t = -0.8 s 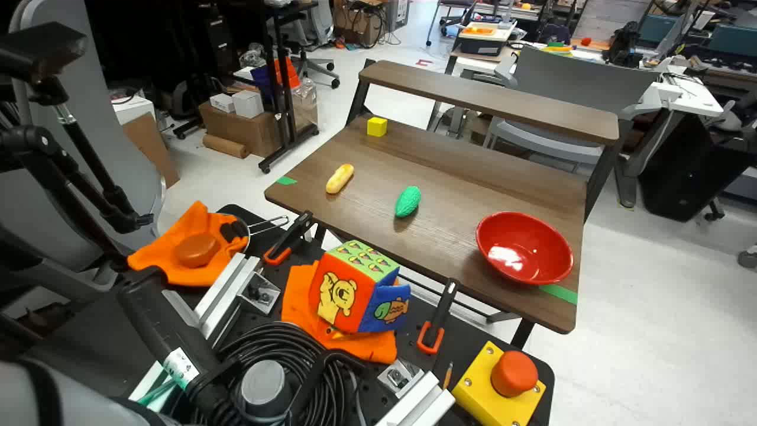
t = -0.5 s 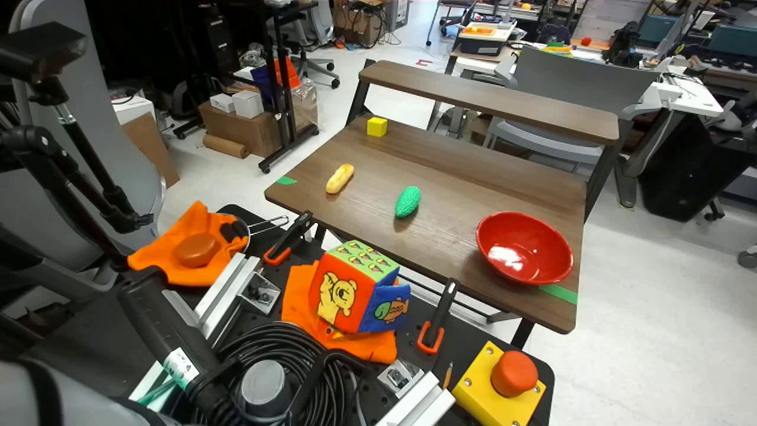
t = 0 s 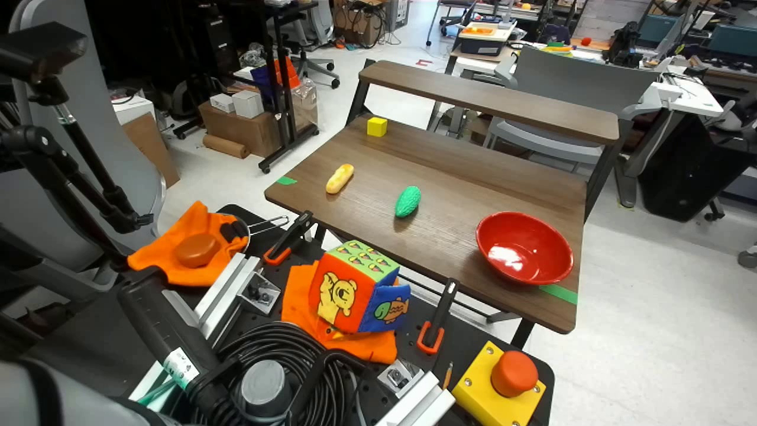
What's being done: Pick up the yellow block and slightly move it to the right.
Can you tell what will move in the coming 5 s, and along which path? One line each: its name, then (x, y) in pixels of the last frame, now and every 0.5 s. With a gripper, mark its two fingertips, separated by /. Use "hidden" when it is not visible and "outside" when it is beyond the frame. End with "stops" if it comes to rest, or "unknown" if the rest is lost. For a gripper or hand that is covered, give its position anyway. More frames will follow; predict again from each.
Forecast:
yellow block: (376, 127) (376, 127) (376, 127) (376, 127) (376, 127) (376, 127) (376, 127) (376, 127) (376, 127) (365, 120) (351, 113)
gripper: outside outside (364, 15)/(289, 7) (375, 68)/(328, 55) (380, 80)/(346, 66) (395, 80)/(365, 72) (400, 112)/(373, 105) (387, 123)/(361, 116) (389, 125)/(363, 118) (382, 131)/(369, 128) (369, 120)/(357, 118)

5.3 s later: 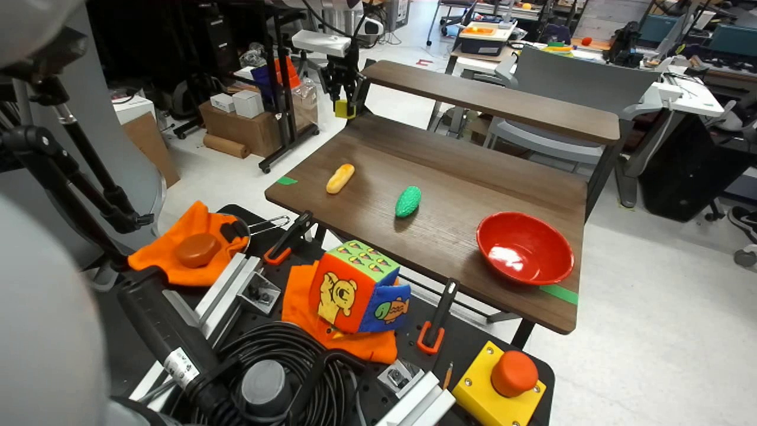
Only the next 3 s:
yellow block: (344, 109) (372, 119) (412, 144) (428, 158) (431, 164) stops
gripper: (349, 114)/(337, 111) (373, 122)/(361, 117) (425, 158)/(414, 149) (431, 163)/(420, 155) (434, 171)/(422, 164) (424, 167)/(401, 151) (393, 117)/(357, 100)

